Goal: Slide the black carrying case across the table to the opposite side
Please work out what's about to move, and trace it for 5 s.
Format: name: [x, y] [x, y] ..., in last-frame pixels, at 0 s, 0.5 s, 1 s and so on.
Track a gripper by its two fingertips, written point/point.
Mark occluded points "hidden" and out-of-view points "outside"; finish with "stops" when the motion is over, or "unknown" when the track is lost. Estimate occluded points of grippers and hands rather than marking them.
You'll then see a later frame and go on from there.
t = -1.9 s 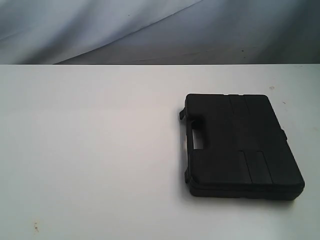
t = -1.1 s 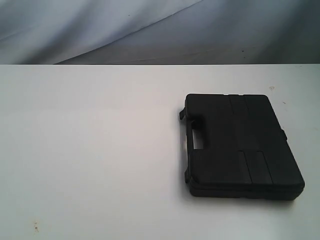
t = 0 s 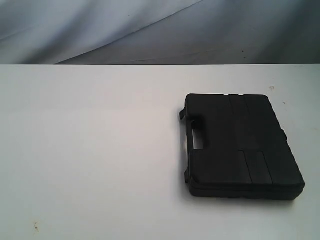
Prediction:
black carrying case: [240, 147] [240, 147] [240, 147] [240, 147] [240, 147] [240, 147] [240, 147] [240, 147] [240, 147] [240, 147] [232, 145]
robot's right gripper: outside outside outside outside [294, 62]/[294, 62] [217, 100]/[217, 100] [197, 118]/[197, 118] [176, 133]/[190, 134] [178, 121]/[192, 121] [183, 140]/[197, 139] [179, 143]/[187, 143]

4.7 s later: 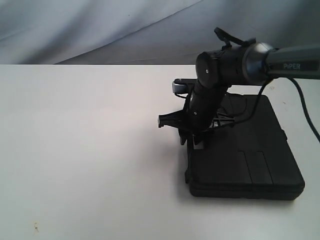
black carrying case: [240, 147] [226, 143] [204, 145] [182, 139] [175, 134] [176, 132] [174, 131] stops
robot's right gripper: [181, 143]/[195, 143] [171, 143]/[179, 143] [148, 142]/[156, 142] [127, 133]/[134, 134] [127, 127]/[134, 128] [128, 124]/[135, 126] [124, 124]/[131, 125] [121, 123]/[131, 125] [124, 123]/[133, 125] [124, 106]/[134, 107] [108, 31]/[108, 31]

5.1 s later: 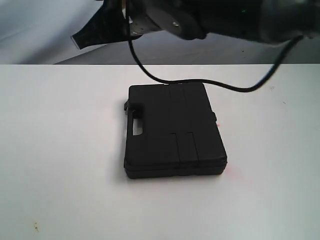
robot's right gripper: [110, 23]/[110, 23] outside outside outside outside outside outside outside stops

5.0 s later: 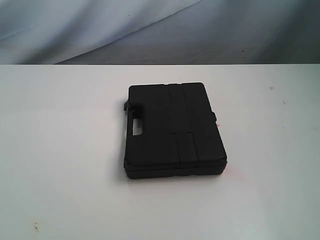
robot's left gripper: outside outside outside outside outside outside outside outside [69, 106]/[69, 106] [130, 126]/[132, 126] [123, 118]/[143, 118]

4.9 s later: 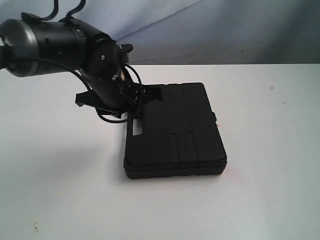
black carrying case: [173, 131] [173, 131] [173, 131] [173, 131] [172, 131] [167, 133] [149, 136] [112, 141] [77, 144] [71, 145] [71, 145]
robot's left gripper: [123, 116]/[143, 115] [117, 117]/[136, 116] [116, 121]/[135, 119] [121, 125]/[139, 123] [124, 130]/[139, 129] [129, 129]/[136, 129] [116, 128]/[123, 129] [71, 134]/[78, 135] [35, 139]/[42, 139] stops

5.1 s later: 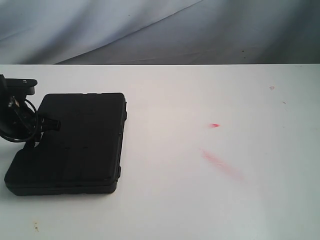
robot's left gripper: [35, 139]/[42, 140] [36, 139]/[43, 140] [36, 140]/[43, 140] [37, 140]/[44, 140] [36, 141]/[46, 140] [15, 90]/[33, 91] outside outside outside outside outside

